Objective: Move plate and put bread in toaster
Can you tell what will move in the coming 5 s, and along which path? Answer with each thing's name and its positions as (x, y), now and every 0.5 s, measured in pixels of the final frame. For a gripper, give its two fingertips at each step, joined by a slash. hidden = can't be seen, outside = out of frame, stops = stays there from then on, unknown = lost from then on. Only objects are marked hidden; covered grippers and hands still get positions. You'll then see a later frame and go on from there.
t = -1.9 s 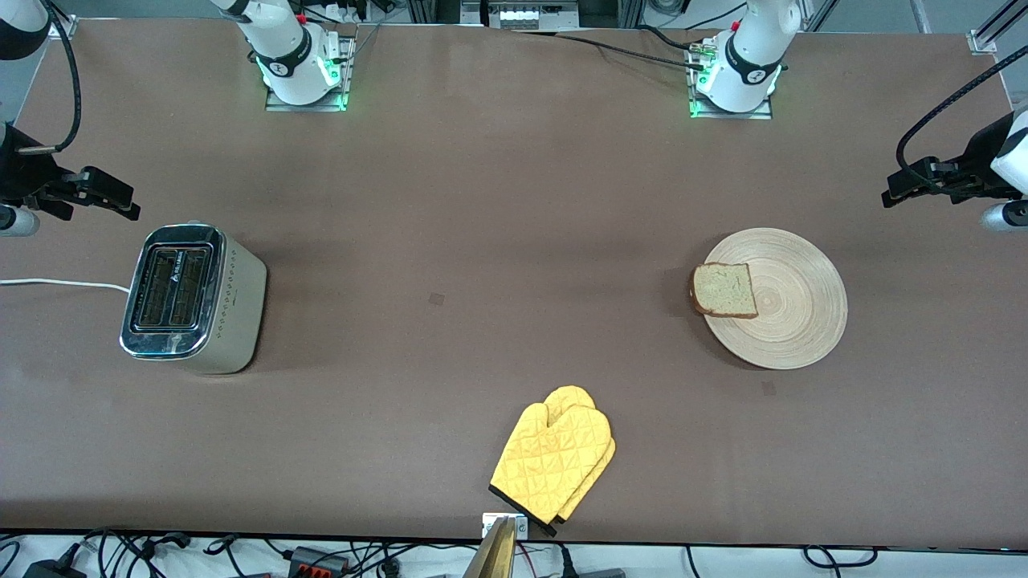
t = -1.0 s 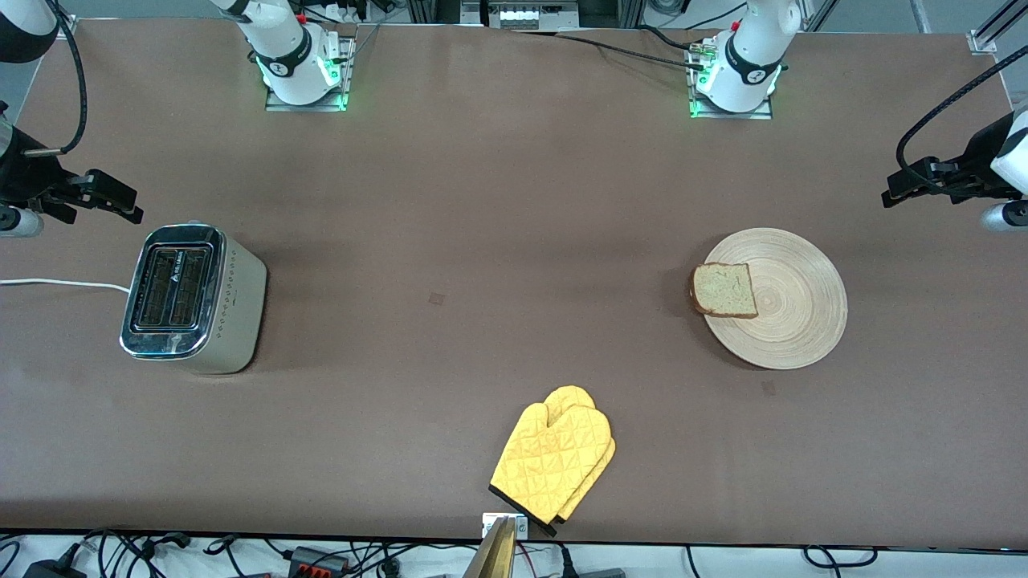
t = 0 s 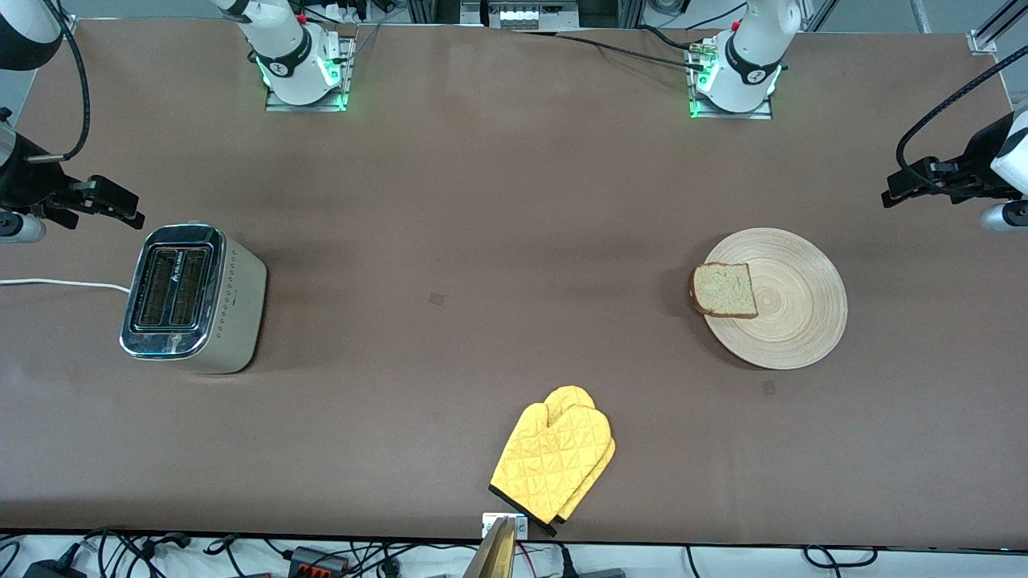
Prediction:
robot's left gripper: (886, 202)/(948, 199) (890, 204)/(951, 201) (933, 222)/(981, 226) (920, 243)/(943, 252) (874, 256)/(888, 270) (846, 267)/(860, 279) (830, 267)/(842, 276) (825, 271)/(835, 274) (823, 272)/(830, 273) (820, 272)/(826, 273) (819, 270)/(820, 270)

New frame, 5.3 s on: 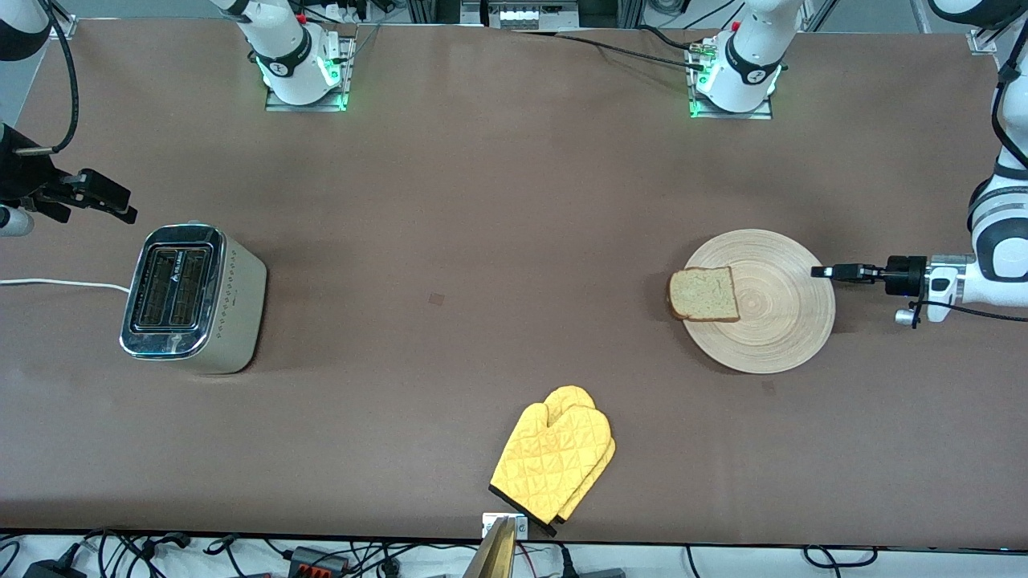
round wooden plate: (758, 300) (713, 305) (626, 293) (530, 285) (485, 285) (472, 290) stops
slice of bread: (704, 294) (659, 295) (576, 276) (479, 268) (436, 268) (424, 275) stops
robot's left gripper: (811, 273)/(812, 273) (773, 278)/(773, 279) (690, 274)/(690, 275) (591, 269)/(592, 269) (547, 265)/(549, 266) (531, 273)/(533, 274) (527, 272)/(529, 273) (526, 279)/(532, 282) (583, 301)/(589, 306) (672, 296)/(683, 303) (767, 290)/(796, 302)
robot's right gripper: (70, 217)/(131, 218) (70, 217)/(131, 218) (73, 217)/(133, 218) (83, 218)/(142, 219) (126, 232)/(184, 229) (143, 240)/(199, 236) (169, 248)/(223, 243) (195, 254)/(248, 248) (238, 265)/(288, 257) (301, 272)/(346, 268) (343, 271)/(380, 275)

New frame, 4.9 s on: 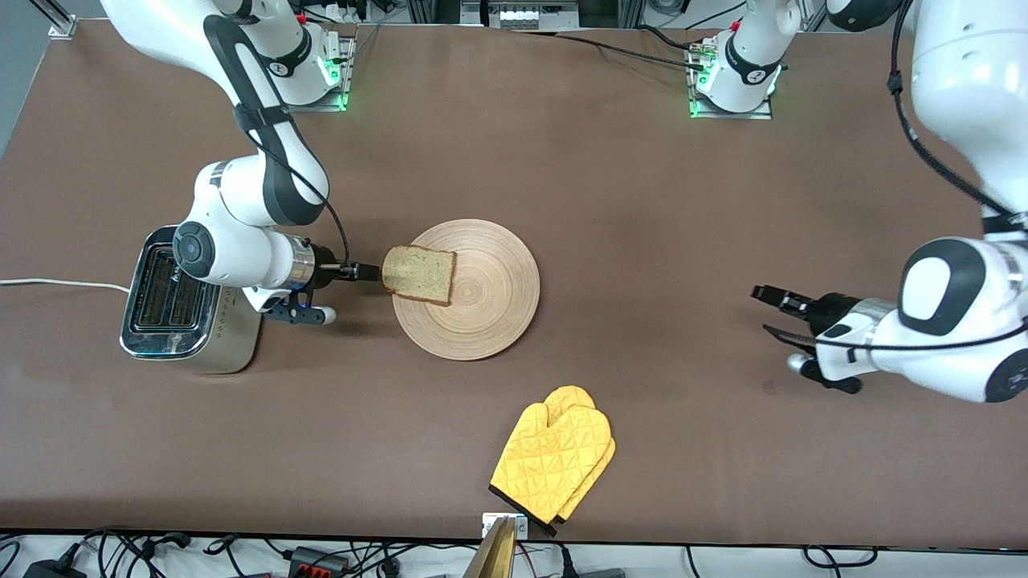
slice of bread: (419, 275) (419, 275) (419, 275) (422, 275) (423, 276) (426, 277) (426, 278) (401, 281) (321, 283) (219, 278) (156, 273)
robot's left gripper: (751, 291)/(777, 302) (828, 267)/(881, 284) (873, 252)/(933, 267) (889, 246)/(955, 252) (876, 216)/(940, 219) (866, 203)/(925, 205) (869, 206)/(927, 207) (871, 207)/(931, 208) (875, 208)/(937, 207) (877, 203)/(939, 202) (882, 203)/(945, 202)
robot's right gripper: (338, 272)/(376, 275) (364, 268)/(396, 277) (376, 266)/(405, 278) (386, 266)/(408, 275) (390, 265)/(407, 272) (394, 267)/(404, 271) (396, 267)/(402, 270) (386, 272)/(389, 273) (289, 271)/(293, 272) (192, 264)/(197, 264) (124, 259)/(130, 260)

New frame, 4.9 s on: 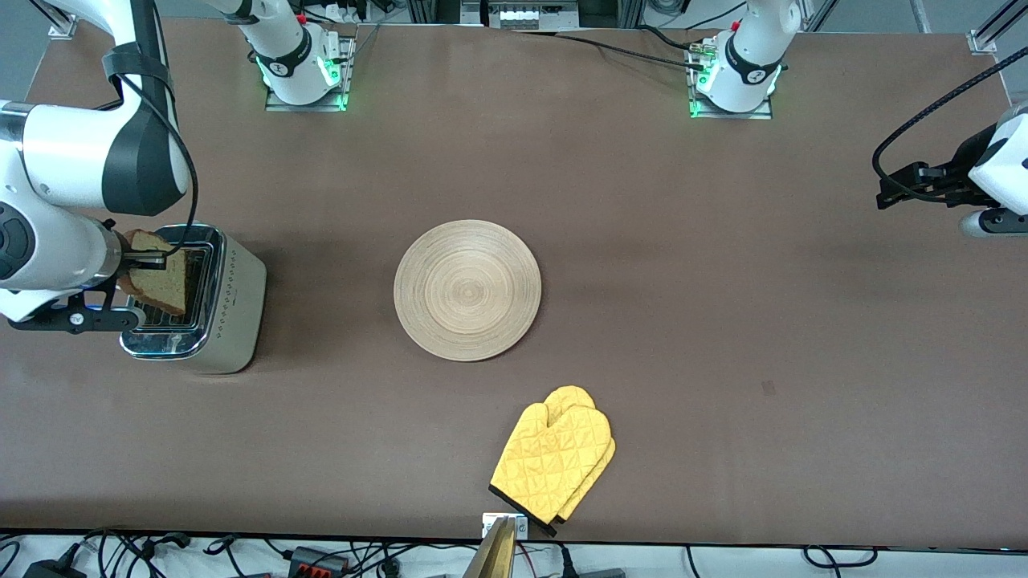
slice of bread: (154, 273) (161, 275) (163, 277) (166, 279) (169, 281) (175, 280) (179, 283) stops
robot's right gripper: (129, 259)/(135, 260) (136, 262)/(142, 262) (139, 256)/(145, 257) (140, 251)/(146, 252) (140, 268)/(145, 269) (156, 269)/(161, 270) (165, 274)/(170, 275) (146, 273)/(186, 281) (106, 266)/(167, 278) (98, 264)/(160, 276) (62, 275)/(122, 285)

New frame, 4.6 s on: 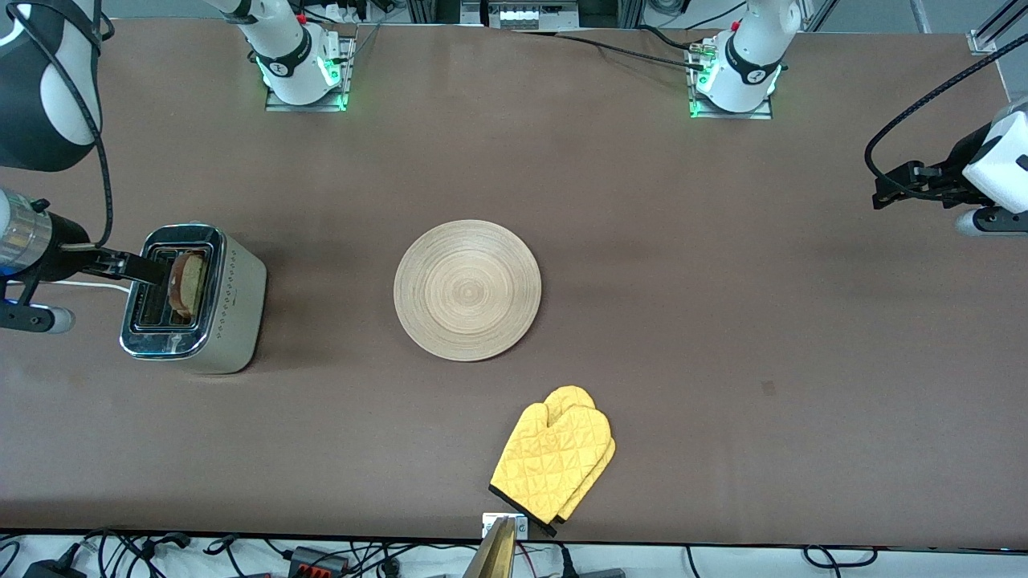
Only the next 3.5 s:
robot's right gripper: (95, 267)/(157, 278) (52, 274)/(112, 284) (56, 264)/(118, 270) (73, 226)/(133, 231) (74, 219)/(134, 222) stops

